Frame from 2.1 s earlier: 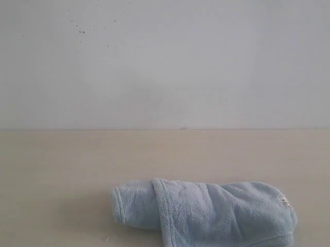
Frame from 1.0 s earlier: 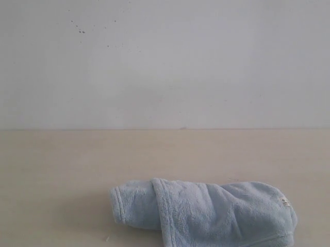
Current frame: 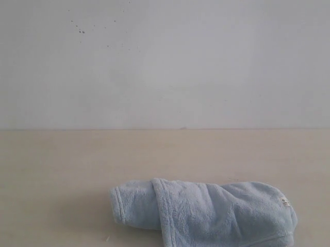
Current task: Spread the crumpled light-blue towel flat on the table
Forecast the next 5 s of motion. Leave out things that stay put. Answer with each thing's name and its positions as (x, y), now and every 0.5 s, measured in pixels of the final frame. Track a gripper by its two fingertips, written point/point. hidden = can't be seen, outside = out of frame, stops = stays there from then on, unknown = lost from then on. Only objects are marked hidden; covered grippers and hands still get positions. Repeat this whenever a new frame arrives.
light-blue towel: (209, 213) (209, 213) (209, 213) (209, 213) (209, 213) (209, 213) (209, 213) (208, 212) (208, 206) (227, 192) (260, 180)
robot's right gripper: outside (297, 122)/(297, 122) (261, 177)/(261, 177) outside/(198, 238) outside/(191, 231) outside outside outside (172, 215)/(172, 214) (317, 74)/(318, 74) (321, 42)/(323, 42)

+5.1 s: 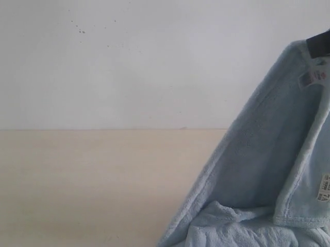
light-blue towel: (267, 178) (264, 180) (250, 183) (226, 178) (216, 162) (218, 176) (188, 208) (183, 211) stops
robot's left gripper: outside outside outside outside outside outside outside outside outside (45, 194)/(47, 194) (71, 158)/(72, 158)
robot's right gripper: (321, 46)/(323, 45) (312, 61)/(313, 61) (268, 86)/(269, 86) (207, 23)/(208, 23) outside (189, 43)/(190, 43) (87, 116)/(112, 97) (110, 180)/(130, 144) (231, 134)/(257, 103) (232, 196)/(268, 189) (211, 196)/(229, 196)

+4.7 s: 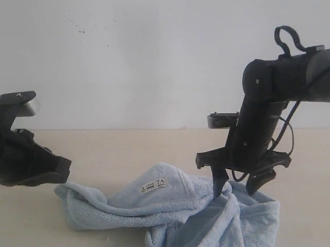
light-blue towel: (183, 211) (183, 211) (183, 211) (186, 209) (195, 209) (203, 209) (210, 209) (210, 208) (209, 207) (174, 184) (170, 166)
robot's left gripper: (65, 176)/(66, 176) (72, 156)/(74, 156) (72, 156)/(74, 156) (72, 156)/(74, 156) (75, 185)/(77, 186) (75, 193)/(77, 194) (64, 205)/(83, 222) (60, 226)/(76, 243) (69, 211)/(70, 213) (45, 130)/(47, 131) outside
robot's right gripper: (215, 193)/(247, 192) (214, 202)/(239, 200) (223, 216)/(240, 214) (260, 174)/(261, 174) outside outside outside outside outside outside outside

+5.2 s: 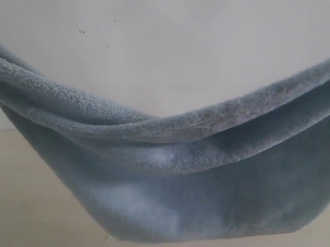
light-blue towel: (178, 162) (154, 214) (153, 222) (158, 239) (159, 240) (170, 228) (183, 213) (191, 205) stops
robot's left gripper: outside outside outside outside outside outside (9, 147)/(11, 147) (2, 220)/(9, 220) outside/(24, 211) (27, 183)/(34, 181) (87, 234)/(90, 235)

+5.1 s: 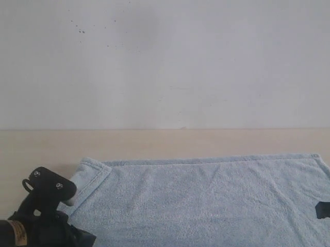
light-blue towel: (192, 206) (192, 206) (192, 206) (192, 206) (190, 206) (188, 206) (184, 206) (184, 206) (183, 206) (178, 204) (178, 204)
robot's left gripper: (90, 239)/(92, 241) outside (74, 228)/(76, 228) (76, 216)/(78, 217) (68, 229)/(70, 230) (31, 217)/(33, 218) (44, 202)/(46, 202) (89, 180)/(91, 181) (78, 195)/(79, 196) (22, 177)/(24, 178) outside
robot's right gripper: outside outside (329, 242)/(329, 242) (329, 243)/(329, 243) (327, 241)/(328, 241) (327, 241)/(327, 241) (327, 241)/(327, 241) (326, 239)/(326, 239) (325, 243)/(325, 243) (325, 242)/(325, 242) (329, 206)/(329, 206)

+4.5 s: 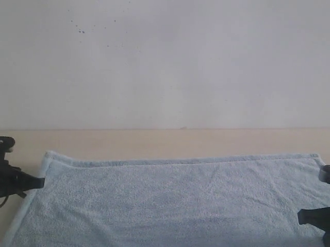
robot's left gripper: (22, 177)/(24, 178) outside outside outside outside outside outside outside stops
robot's right gripper: (325, 242)/(325, 242) (329, 206)/(329, 206) (318, 127)/(318, 127) outside outside outside outside outside outside outside outside

